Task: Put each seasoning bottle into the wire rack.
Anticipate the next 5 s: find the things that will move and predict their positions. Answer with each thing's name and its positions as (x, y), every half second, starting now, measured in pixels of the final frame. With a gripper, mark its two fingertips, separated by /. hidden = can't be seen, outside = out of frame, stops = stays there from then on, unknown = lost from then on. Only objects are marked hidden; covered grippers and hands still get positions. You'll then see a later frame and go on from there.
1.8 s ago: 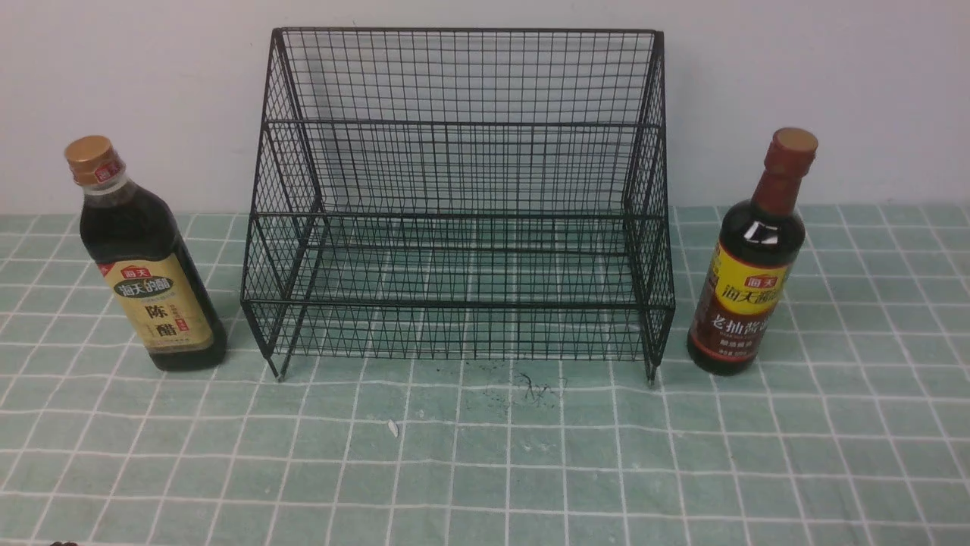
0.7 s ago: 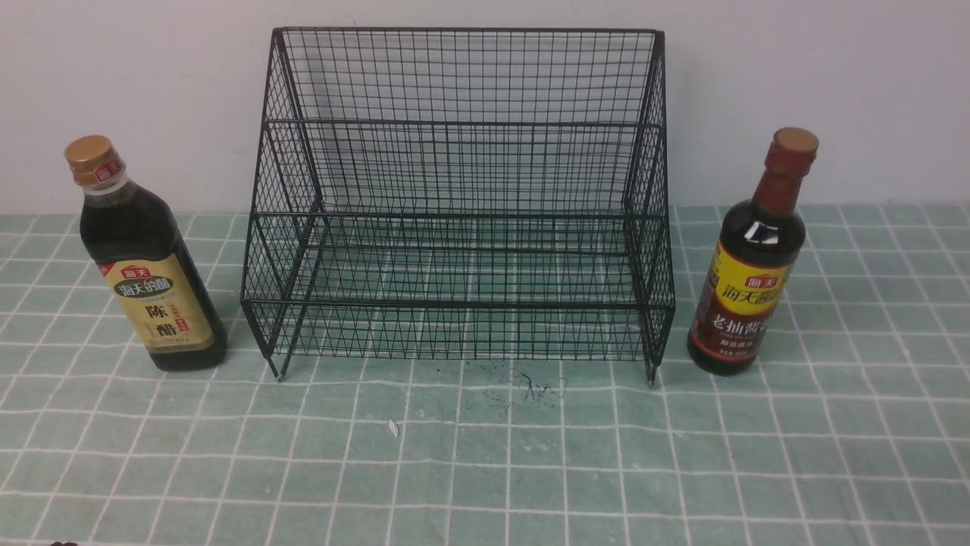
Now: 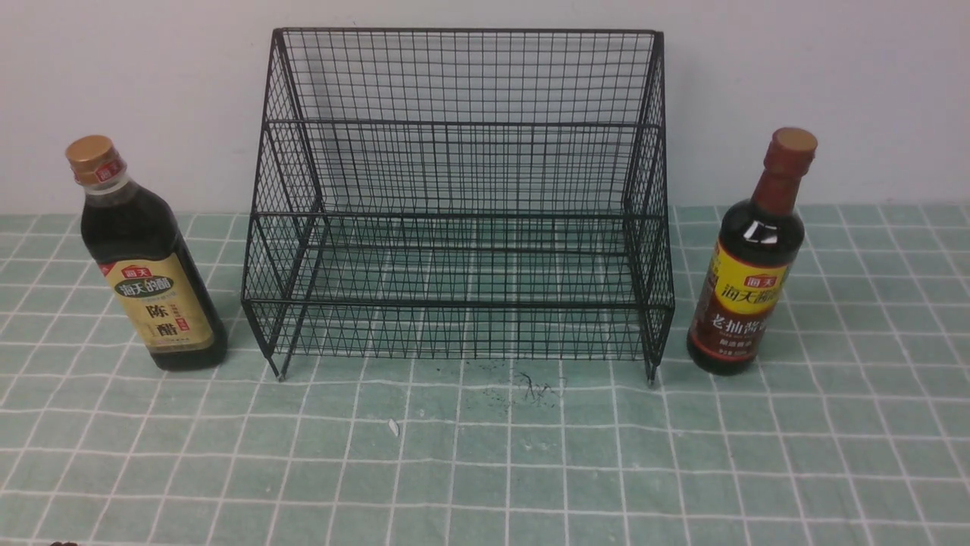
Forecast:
dark soy sauce bottle with yellow and red label: (752, 262) (752, 262) (752, 262) (752, 262) (759, 265) (769, 122) (751, 25) (665, 41) (631, 111) (615, 170) (601, 183)
robot's right gripper: outside (956, 106)/outside (763, 109)/(832, 83) (740, 171)/(802, 150) (749, 181)/(777, 169) outside outside outside (596, 3)/outside (584, 92)/(605, 79) (625, 43)/(669, 20)

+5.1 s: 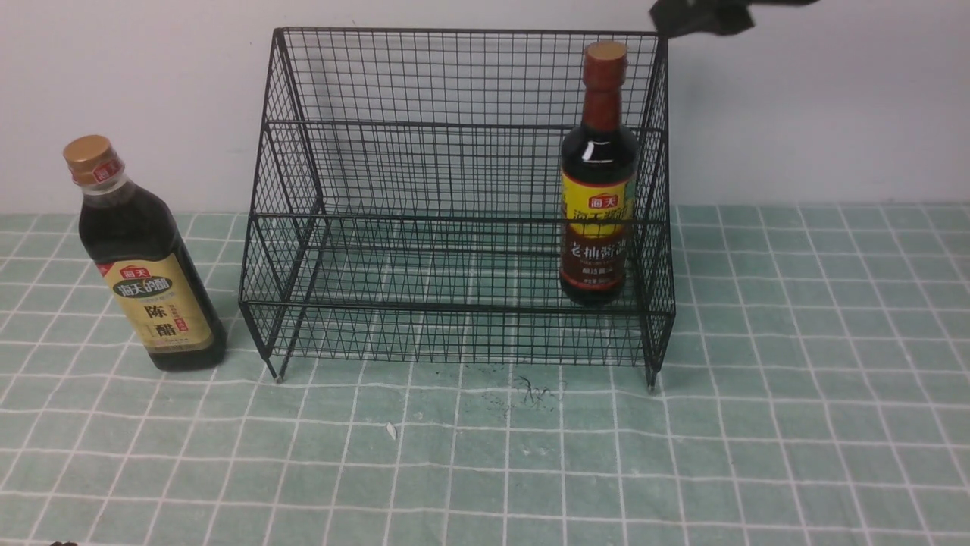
robot's left gripper: outside outside outside outside outside outside outside (24, 502)/(24, 502) outside outside outside/(31, 55)
robot's right gripper: (655, 20)/outside outside outside outside outside outside stops

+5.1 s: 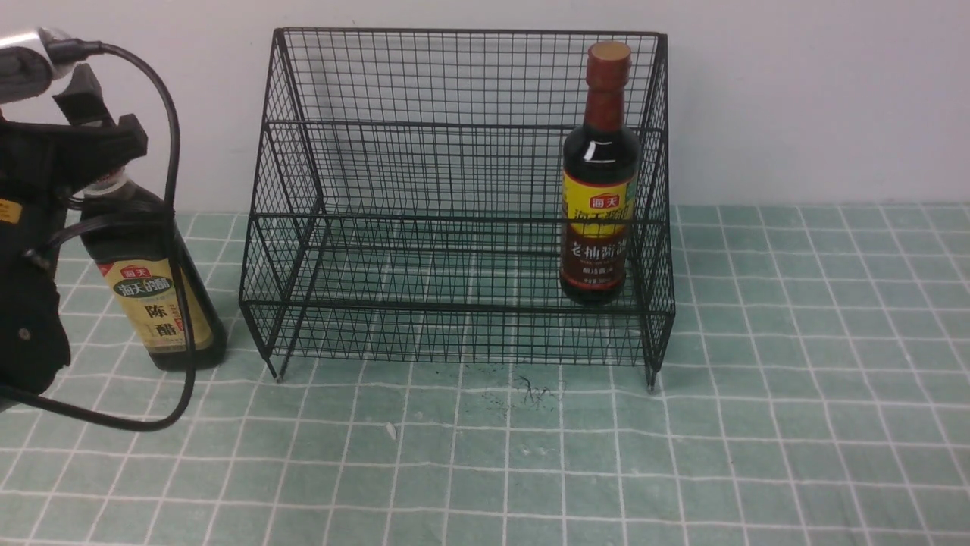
vinegar bottle with beige label: (145, 261) (145, 261) (140, 254) (119, 204) (107, 125) (194, 161) (282, 197) (319, 214) stops
robot's left gripper: outside/(23, 52) outside/(72, 99) (25, 136)/(72, 124) outside outside outside (231, 19)/(278, 17) (236, 65)/(280, 60) outside outside outside

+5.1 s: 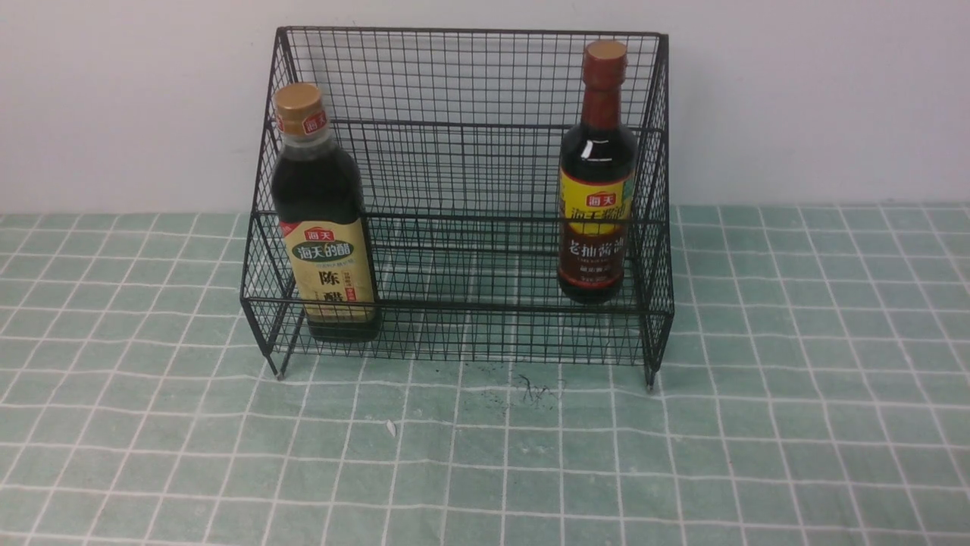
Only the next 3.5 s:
robot's left gripper: outside outside outside outside (65, 539)/(66, 539) outside stops

